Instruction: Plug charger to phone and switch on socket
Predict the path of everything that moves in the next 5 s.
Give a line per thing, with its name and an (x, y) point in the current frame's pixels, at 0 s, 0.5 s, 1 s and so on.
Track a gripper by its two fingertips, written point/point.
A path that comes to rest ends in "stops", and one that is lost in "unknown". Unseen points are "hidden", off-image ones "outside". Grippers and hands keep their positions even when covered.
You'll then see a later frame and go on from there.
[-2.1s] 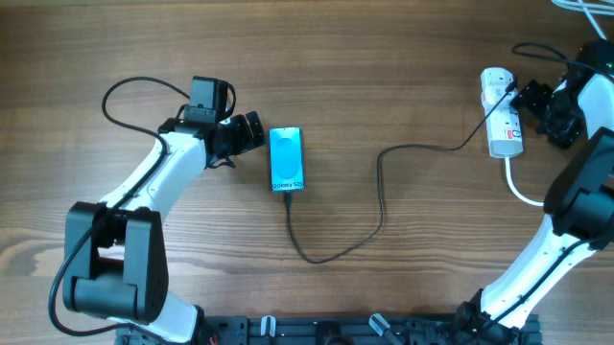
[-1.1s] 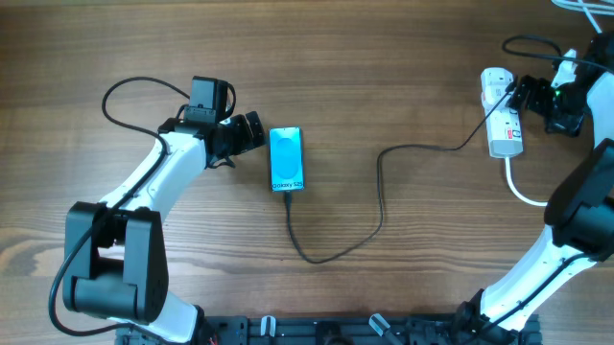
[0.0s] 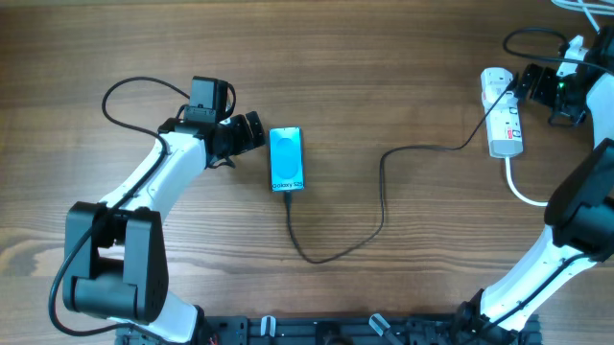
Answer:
robot's right gripper: (515, 88)/(556, 103) (515, 88)/(556, 103) (510, 98)/(549, 118) (503, 92)/(540, 115) (502, 95)/(535, 122) (509, 97)/(544, 122) (508, 99)/(543, 124) (520, 106)/(562, 125) stops

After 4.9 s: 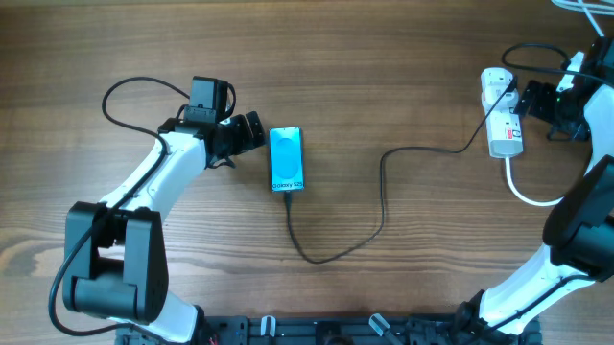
robot's left gripper: (222, 148)/(261, 133) (218, 134)/(258, 119) (211, 119)/(253, 104) (209, 121)/(251, 106) (215, 155)/(254, 142) (216, 189)/(253, 178) (214, 198)/(251, 189) (194, 219)/(232, 205) (175, 198)/(217, 188) (159, 183)/(211, 184) (157, 183)/(211, 184)

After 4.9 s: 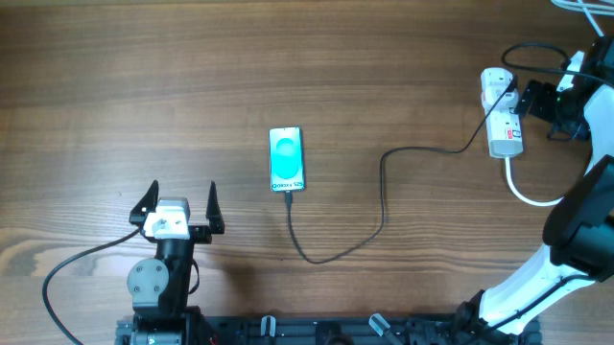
robot's right gripper: (520, 107)/(565, 124) (522, 103)/(567, 119) (523, 102)/(567, 119) (547, 77)/(598, 95) (572, 58)/outside (532, 112)/(582, 131) (509, 145)/(557, 163) (454, 152)/(504, 156) (455, 151)/(504, 156) (451, 152)/(500, 157) (435, 159)/(480, 161)

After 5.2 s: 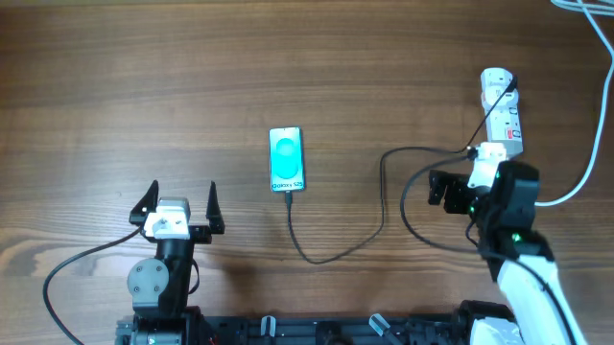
robot's right gripper: (432, 172)/(476, 174) (419, 170)/(466, 165) (424, 167)/(472, 159) (425, 173)/(474, 166) (432, 179)/(483, 172) stops

